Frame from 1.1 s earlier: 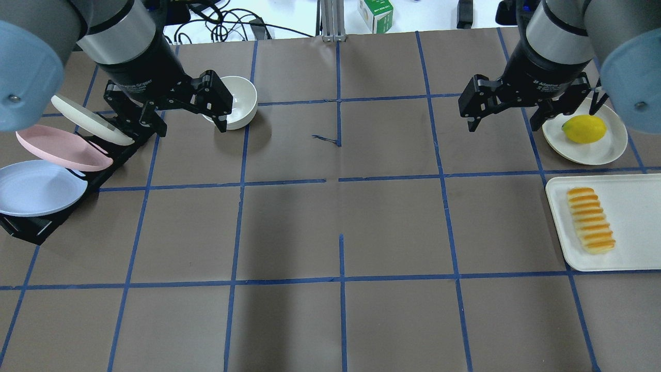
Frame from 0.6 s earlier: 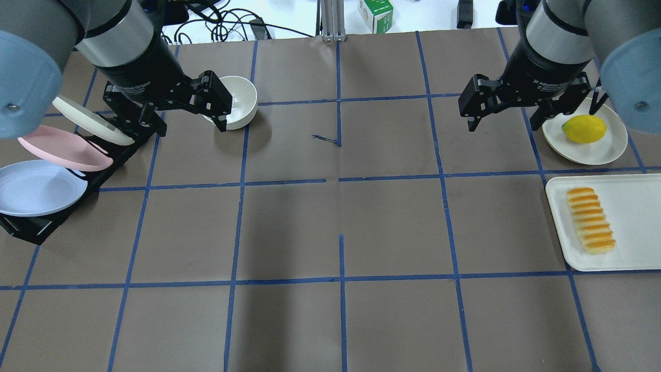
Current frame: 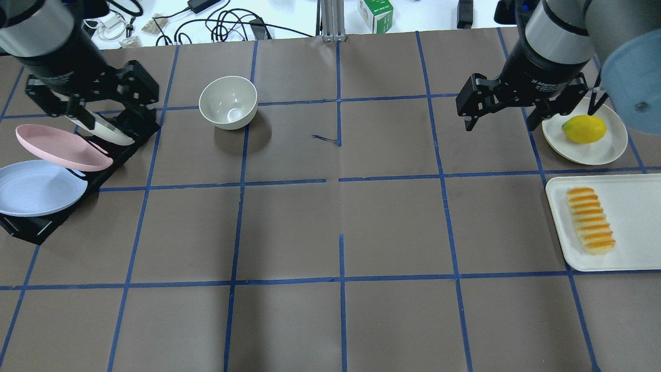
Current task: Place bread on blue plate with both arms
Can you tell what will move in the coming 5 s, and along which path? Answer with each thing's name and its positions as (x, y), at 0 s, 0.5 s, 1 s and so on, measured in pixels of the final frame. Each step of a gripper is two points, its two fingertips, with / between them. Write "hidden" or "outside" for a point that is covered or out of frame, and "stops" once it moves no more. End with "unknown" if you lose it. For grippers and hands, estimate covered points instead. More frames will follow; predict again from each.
blue plate: (37, 188) (37, 188) (37, 188) (37, 188) (37, 188) (34, 187) (42, 189) (70, 194) (98, 200) (153, 193) (251, 167)
ridged golden bread: (591, 219) (591, 219) (591, 219) (591, 219) (591, 219) (591, 219) (595, 217) (603, 211) (612, 206) (599, 189) (550, 154)
robot's left gripper: (94, 125)/(149, 117) outside/(26, 125) outside outside outside/(3, 190) outside outside outside (0, 219)/(0, 219) (111, 191)/(111, 191) (217, 165)/(217, 165)
robot's right gripper: (469, 127)/(526, 128) (492, 139)/(546, 142) (545, 150)/(595, 154) (567, 179)/(614, 181) (573, 202)/(617, 202) (573, 208)/(616, 208) (572, 215)/(614, 214) (570, 219)/(606, 218) (594, 217)/(607, 216) (610, 182)/(620, 182) (555, 144)/(561, 143)

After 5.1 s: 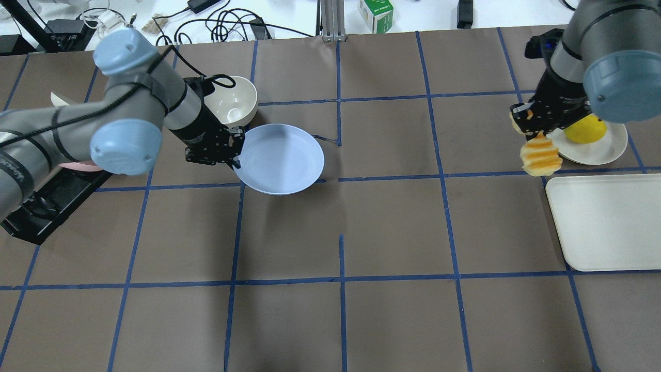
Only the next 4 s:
blue plate: (279, 159) (315, 163) (334, 166) stops
ridged golden bread: (536, 145) (460, 152) (397, 152) (365, 154) (335, 157) (333, 167) (337, 173) stops
robot's left gripper: (237, 166)/(237, 166) (285, 173)/(285, 173) (296, 177)/(296, 177) (269, 175)/(291, 163) (225, 148)/(261, 132) (179, 128)/(226, 120) (165, 122)/(217, 118) (160, 124)/(212, 118) (159, 123)/(212, 118)
robot's right gripper: (529, 141)/(535, 140) (450, 145)/(456, 145) (395, 144)/(400, 145) (361, 151)/(366, 152) (333, 150)/(338, 150) (330, 164)/(335, 164) (324, 170)/(345, 171) (319, 155)/(356, 159) (364, 120)/(408, 127)

